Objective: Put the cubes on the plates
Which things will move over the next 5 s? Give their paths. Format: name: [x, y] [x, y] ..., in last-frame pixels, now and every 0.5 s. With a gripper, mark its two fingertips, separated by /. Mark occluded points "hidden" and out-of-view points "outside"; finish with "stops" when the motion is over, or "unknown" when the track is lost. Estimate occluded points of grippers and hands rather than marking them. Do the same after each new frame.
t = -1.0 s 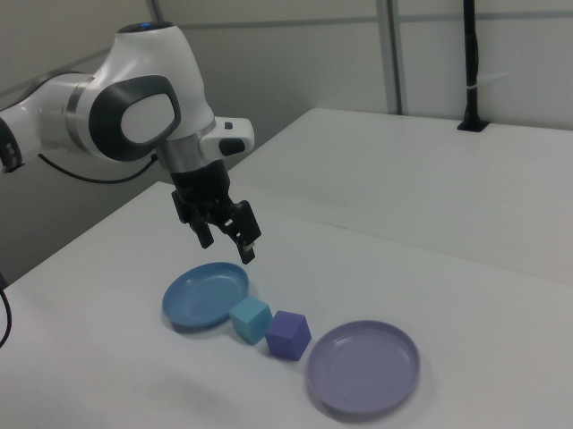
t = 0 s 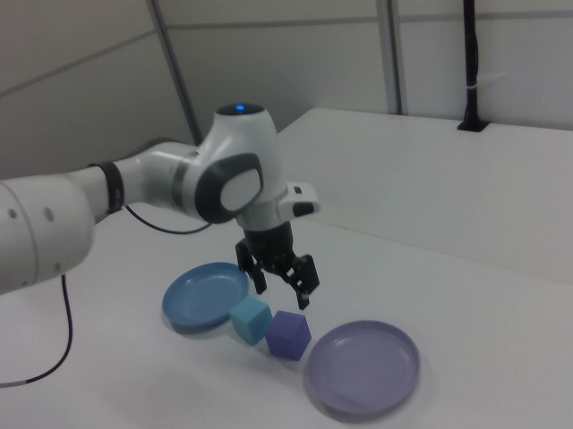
purple cube: [288, 335] [288, 335] [289, 334] [289, 333] [298, 334] [321, 340] [345, 347] [360, 351] stops
gripper: [304, 307]/[265, 293] [298, 328]/[259, 318] [302, 342]/[265, 334] [295, 344]/[270, 339] [307, 328]/[284, 321] [347, 354]/[324, 342] [362, 358]/[332, 336] [337, 337]/[306, 318] [283, 315]/[252, 301] [266, 321]/[235, 309] [264, 320]/[233, 307]

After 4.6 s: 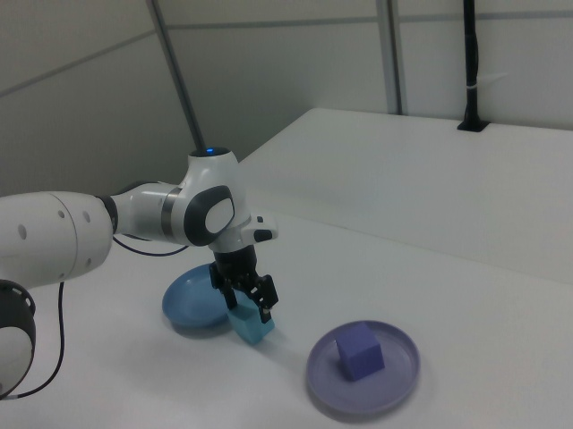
light blue cube: [251, 320] [251, 320] [252, 319] [242, 300] [233, 290] [224, 291] [218, 291] stops
gripper: [266, 321]/[235, 309] [263, 320]/[232, 307] [256, 328]/[227, 315] [258, 325]/[240, 315] [211, 284]/[193, 276] [211, 293]/[189, 286] [201, 265]/[174, 255] [233, 271]/[204, 257] [233, 275]/[202, 261] [239, 274]/[207, 252] [239, 267]/[205, 245]

